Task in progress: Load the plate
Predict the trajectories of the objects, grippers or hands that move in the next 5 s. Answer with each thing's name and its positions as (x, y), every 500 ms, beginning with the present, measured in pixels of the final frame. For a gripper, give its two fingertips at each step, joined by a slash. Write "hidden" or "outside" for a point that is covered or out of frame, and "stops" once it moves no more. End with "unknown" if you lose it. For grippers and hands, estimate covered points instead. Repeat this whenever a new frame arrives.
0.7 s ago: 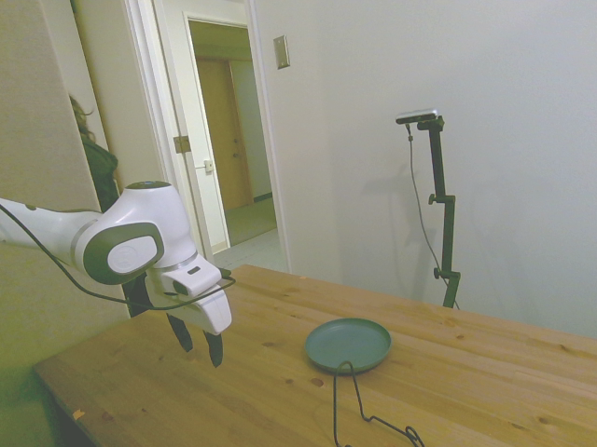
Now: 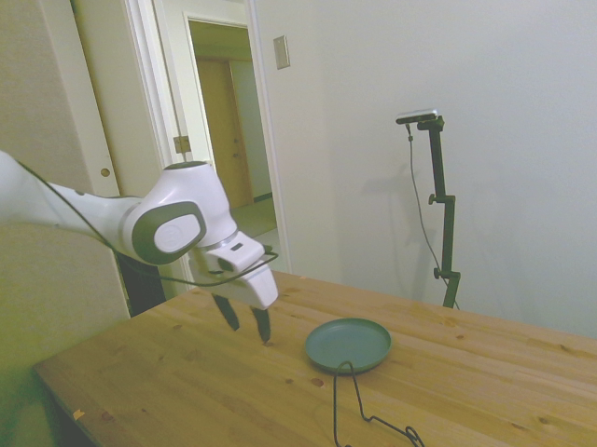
round teal plate: (348, 345) (348, 345) (348, 345) (348, 345) (348, 345) (348, 345) (348, 345) (352, 347) (361, 350) (367, 353) (359, 337)
gripper: (264, 338)/(236, 327) (334, 309)/(305, 302) (343, 322)/(314, 317) (332, 327)/(304, 324) (325, 330)/(298, 328) (325, 334)/(299, 334) (332, 334)/(306, 337) (339, 336)/(314, 339) (337, 341)/(322, 343) (332, 343)/(330, 343) (330, 316)/(330, 316)

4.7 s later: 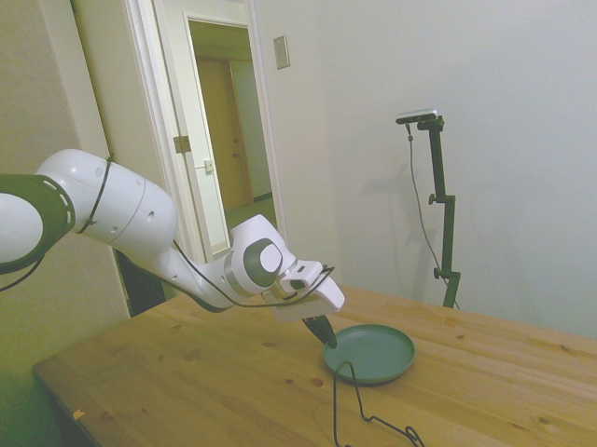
round teal plate: (368, 354) (353, 325) (338, 297) (323, 268) (343, 292) (363, 315) (372, 335) (365, 348) (357, 360) (353, 380) (354, 395)
gripper: (332, 342)/(331, 342) (319, 285)/(319, 285) (283, 234)/(283, 234) (288, 235)/(288, 235) (301, 236)/(301, 236) (317, 253)/(317, 253) (355, 270)/(355, 270) (347, 283)/(347, 283) (339, 302)/(339, 302) (336, 319)/(336, 319) (338, 332)/(338, 332)

